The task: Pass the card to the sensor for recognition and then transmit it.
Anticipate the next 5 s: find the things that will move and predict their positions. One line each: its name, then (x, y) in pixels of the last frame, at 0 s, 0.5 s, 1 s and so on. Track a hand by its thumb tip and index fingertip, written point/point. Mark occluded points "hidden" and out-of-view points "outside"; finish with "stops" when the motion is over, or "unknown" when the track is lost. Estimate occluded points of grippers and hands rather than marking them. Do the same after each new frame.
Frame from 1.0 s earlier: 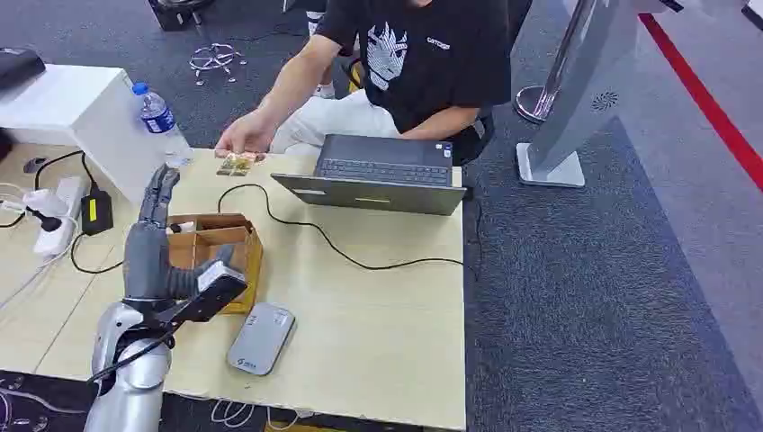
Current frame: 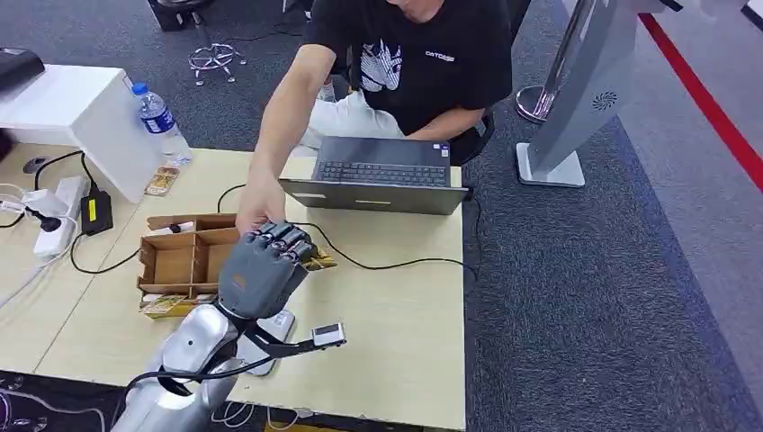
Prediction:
yellow printed card: (312, 258) hidden hidden hidden (284, 306) (254, 224) (240, 194) (246, 179) (256, 165) (264, 158) (268, 164)
left robot hand: (304, 265)/(311, 247) (299, 295)/(306, 279) (294, 326)/(302, 311) (291, 326)/(296, 313) (283, 311)/(286, 297) (254, 229)/(253, 215) (241, 201)/(238, 188) (250, 243)/(253, 212) (263, 300)/(274, 246) (261, 330)/(277, 264) (236, 321)/(255, 260)
human hand on the right: (267, 237)/(247, 240) (257, 193)/(244, 192) (247, 148)/(241, 143) (257, 150)/(249, 147) (266, 145)/(256, 145) (270, 115)/(255, 118) (248, 167)/(242, 172) (248, 171)/(238, 175) (255, 159)/(237, 160) (260, 154)/(239, 154) (263, 159)/(247, 163)

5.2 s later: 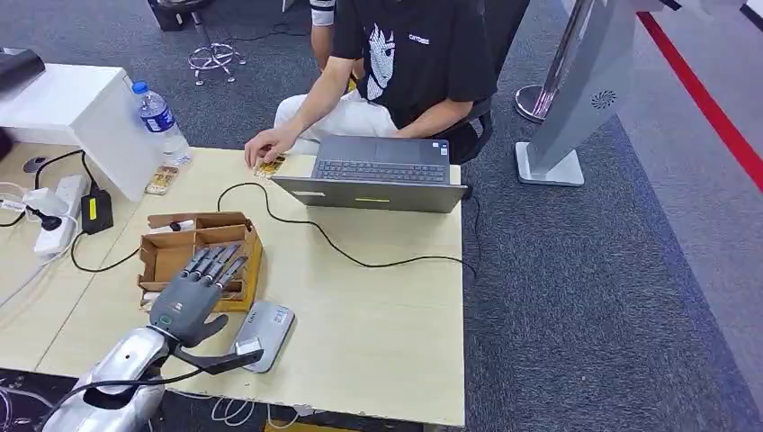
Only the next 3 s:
yellow printed card: hidden hidden hidden (211, 178) (216, 196) (221, 215) (224, 207)
cardboard organizer box: (200, 265) (201, 264) (202, 262) (203, 261) (203, 259) (203, 258) (212, 242)
left robot hand: (227, 317)/(246, 258) (224, 268)/(235, 224) (221, 218)/(224, 190) (207, 184)/(197, 170) (151, 214)/(105, 203) (94, 243)/(13, 236) outside
human hand on the right: (265, 161)/(250, 167) (248, 163)/(241, 178) (231, 165)/(231, 188) (217, 170)/(221, 199) (216, 184)/(214, 208) (216, 198)/(206, 217) (224, 192)/(215, 201)

